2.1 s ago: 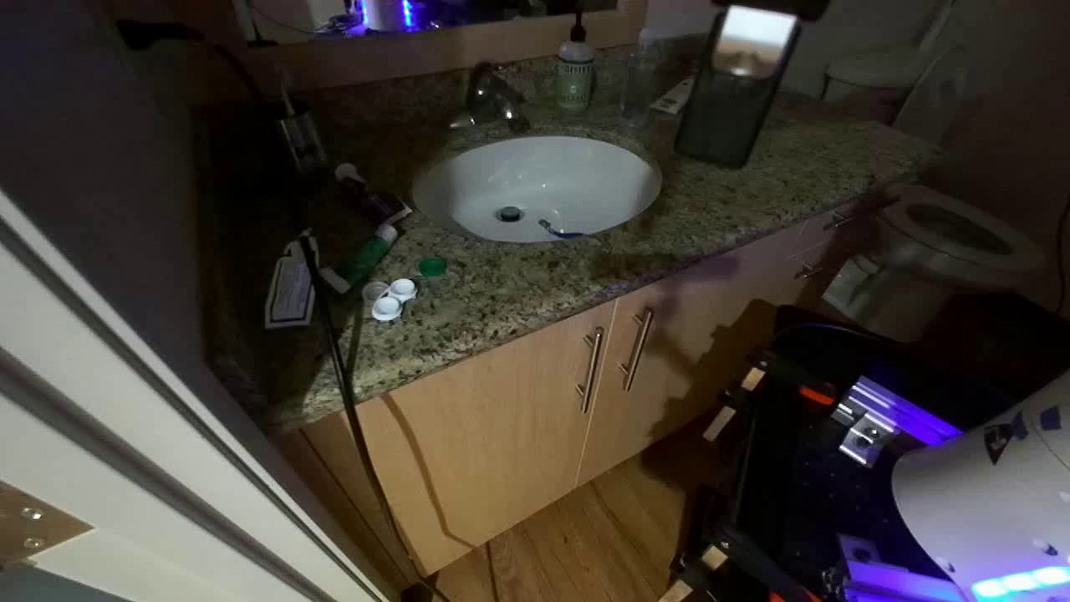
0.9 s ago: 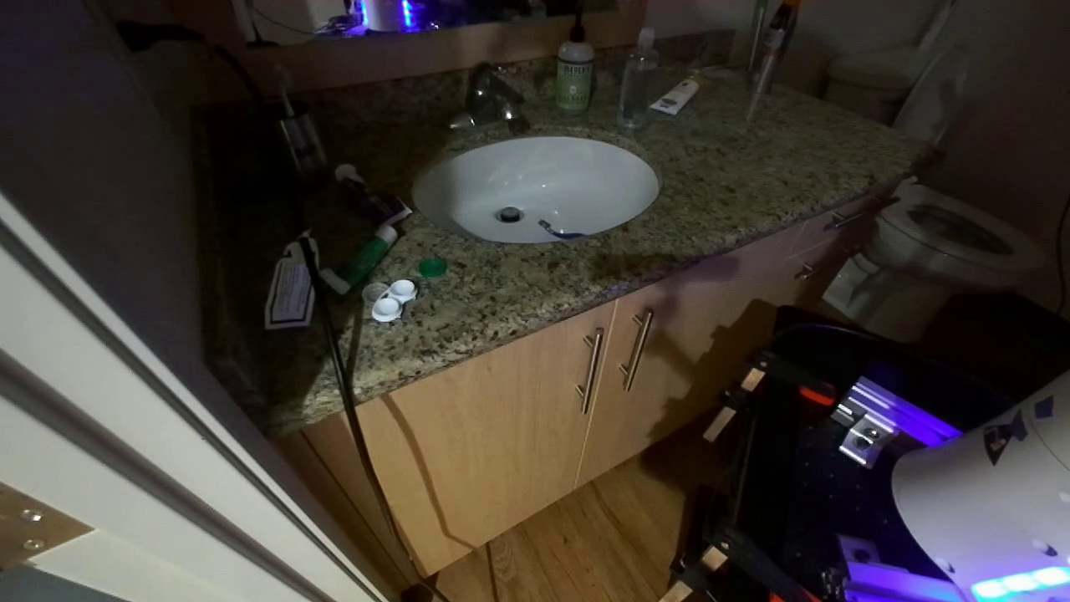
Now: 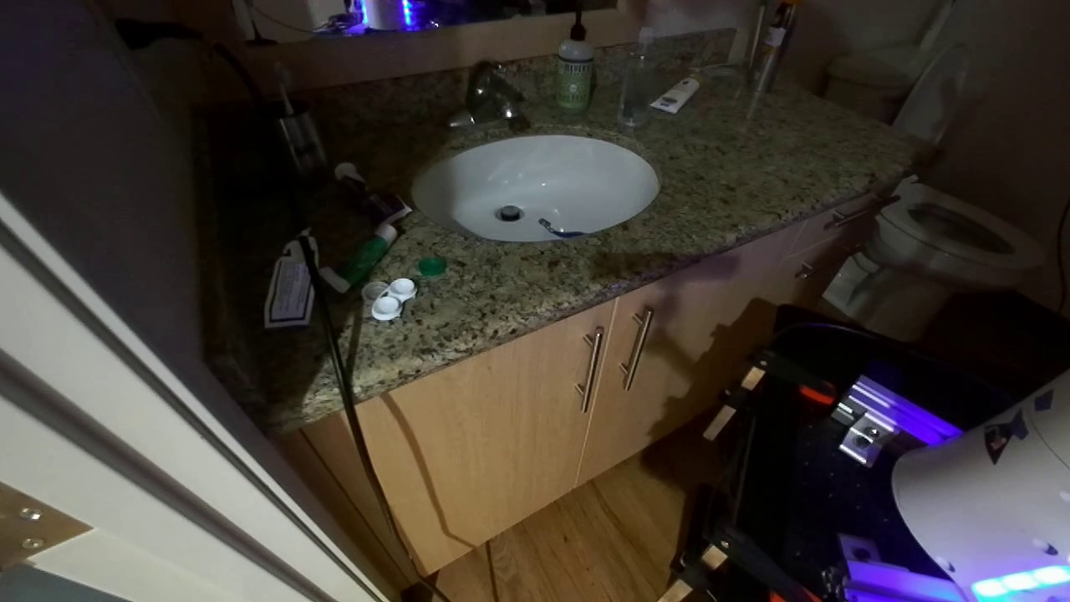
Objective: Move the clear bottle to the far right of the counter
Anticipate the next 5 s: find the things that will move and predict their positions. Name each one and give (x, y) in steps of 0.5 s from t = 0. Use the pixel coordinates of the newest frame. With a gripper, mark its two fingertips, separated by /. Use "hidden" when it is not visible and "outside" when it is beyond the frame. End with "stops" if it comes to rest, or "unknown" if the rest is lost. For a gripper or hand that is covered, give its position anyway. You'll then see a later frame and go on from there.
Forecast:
gripper: outside outside outside outside outside outside (681, 5)/outside (676, 39)/(633, 36) (686, 50)/(643, 52) (687, 57)/(644, 58) (673, 59)/(629, 61)

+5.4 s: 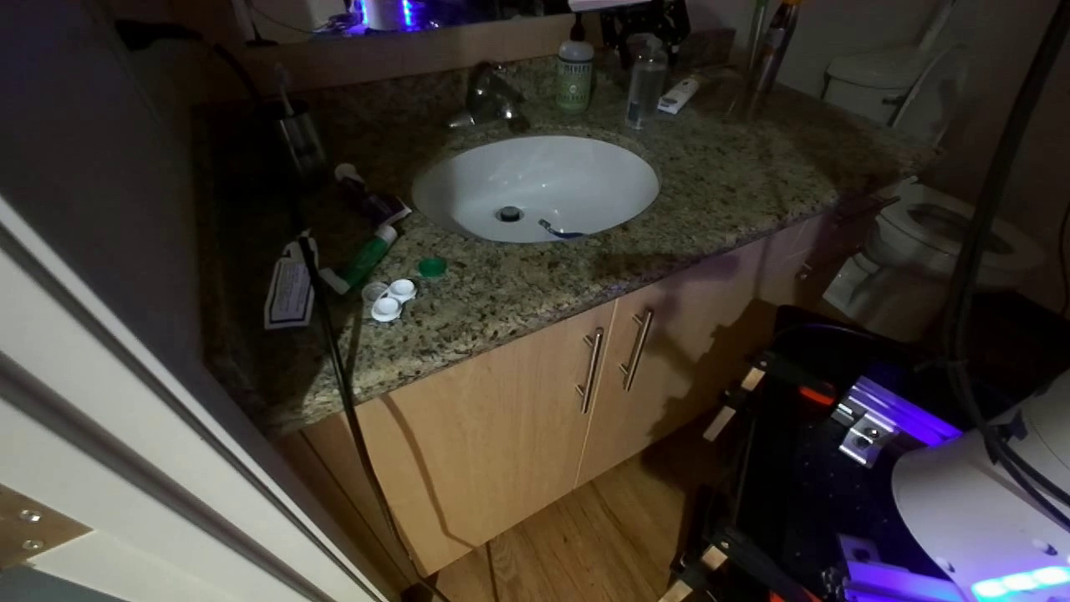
clear plastic bottle: (645, 84) (645, 84) (637, 70) (625, 47) hidden hidden hidden (827, 11) (822, 23) (866, 72) (884, 94)
gripper: (673, 65)/(629, 67) (669, 68)/(632, 70) (662, 68)/(634, 68) outside outside outside outside outside outside (892, 52)/(851, 63) (913, 79)/(874, 85)

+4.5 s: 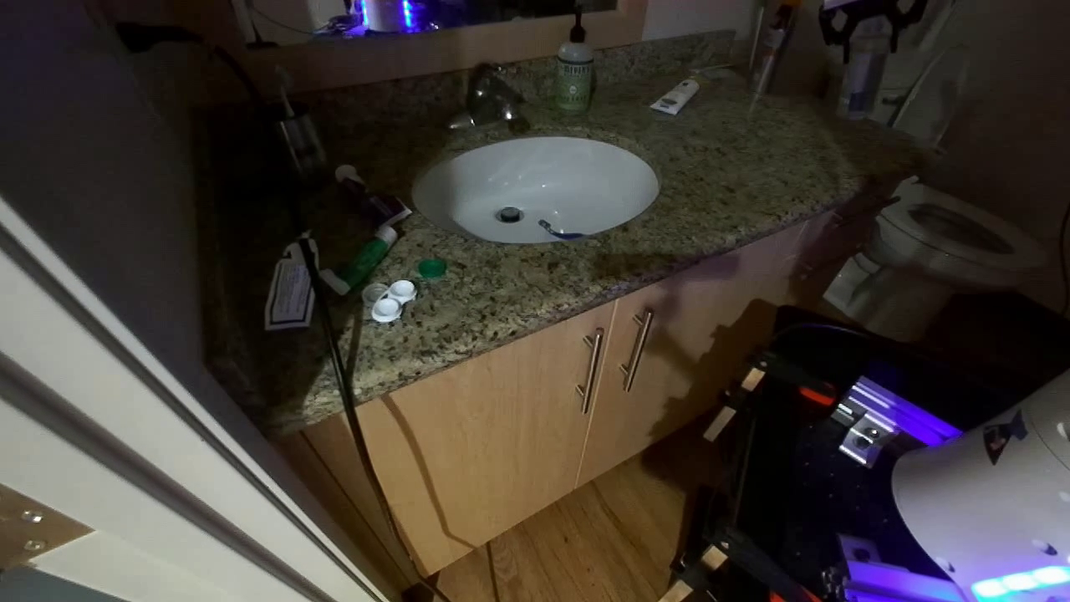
clear plastic bottle: (864, 70) (883, 92) (888, 92) (888, 90) (885, 88) (883, 85) (879, 85) (872, 83) (870, 83) (874, 84) (878, 85)
gripper: (891, 48)/(849, 58) (912, 79)/(873, 85) (920, 77)/(882, 83) (915, 72)/(878, 78) (910, 68)/(875, 77) (906, 66)/(872, 76) (904, 69)/(871, 75) (898, 73)/(863, 78) (893, 84)/(846, 87) (946, 32)/(894, 40) outside

